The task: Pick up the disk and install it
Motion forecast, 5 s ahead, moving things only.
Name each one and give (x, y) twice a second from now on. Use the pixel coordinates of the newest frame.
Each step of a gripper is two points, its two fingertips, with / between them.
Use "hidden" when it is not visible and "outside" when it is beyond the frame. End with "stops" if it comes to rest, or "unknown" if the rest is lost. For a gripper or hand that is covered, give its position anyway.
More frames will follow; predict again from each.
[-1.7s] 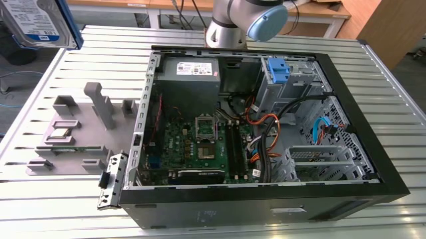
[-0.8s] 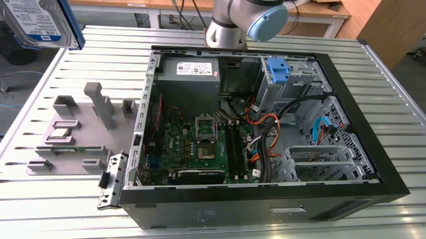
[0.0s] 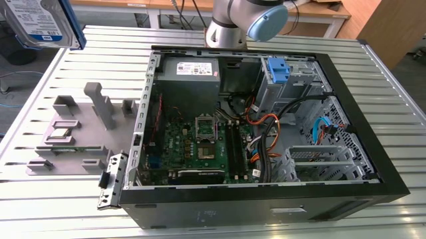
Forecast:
hard disk in blue caddy: (39, 14) (39, 14) (40, 14) (41, 14) (42, 14) (43, 14) (45, 14) (47, 14) stops

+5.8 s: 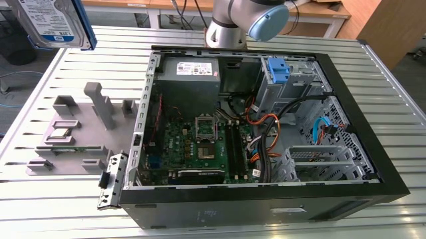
hard disk in blue caddy: (50, 14) (50, 14) (50, 14) (52, 14) (56, 14) (59, 14) (64, 15) (71, 15) (79, 15) (86, 15) (95, 15)

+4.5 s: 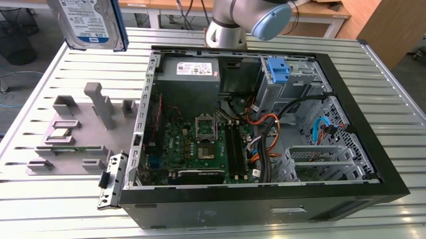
hard disk in blue caddy: (86, 15) (95, 15) (104, 16) (113, 16) (122, 16) (131, 16) (140, 17) (149, 17) (158, 17) (170, 18) (182, 18)

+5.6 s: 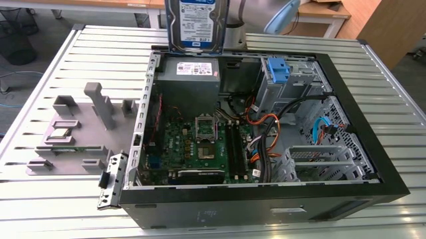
hard disk in blue caddy: (198, 19) (208, 19) (218, 19) (228, 20) (235, 20) (236, 21) (237, 21) stops
gripper: outside outside outside outside outside outside outside outside stops

